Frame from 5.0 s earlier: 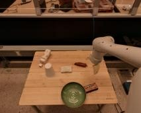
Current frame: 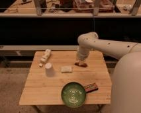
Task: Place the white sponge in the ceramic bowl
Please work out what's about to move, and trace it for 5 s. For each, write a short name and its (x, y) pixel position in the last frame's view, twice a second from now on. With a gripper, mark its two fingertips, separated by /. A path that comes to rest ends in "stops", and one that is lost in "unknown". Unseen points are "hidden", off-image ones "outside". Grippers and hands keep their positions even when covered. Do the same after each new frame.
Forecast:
robot's right gripper: (80, 65)/(76, 58) (81, 66)/(77, 58) (79, 67)/(75, 59) (77, 66)/(74, 59) (78, 67)/(75, 59) (76, 66)/(73, 59) (76, 66)/(74, 58) (76, 66)/(73, 59) (77, 66)/(73, 59) (76, 66)/(73, 59) (74, 66)/(71, 59)

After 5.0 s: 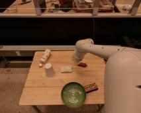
robot's right gripper: (74, 66)/(71, 59) (74, 66)/(71, 59) (72, 66)/(69, 59) (70, 67)/(67, 61) (69, 69)/(67, 63) (70, 69)/(67, 63) (68, 68)/(66, 63) (67, 69)/(64, 62) (70, 70)/(67, 63) (70, 70)/(65, 60) (70, 73)/(64, 62)

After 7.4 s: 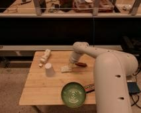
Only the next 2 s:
robot's right gripper: (69, 68)/(67, 63) (69, 70)/(68, 65) (70, 73)/(66, 62) stops

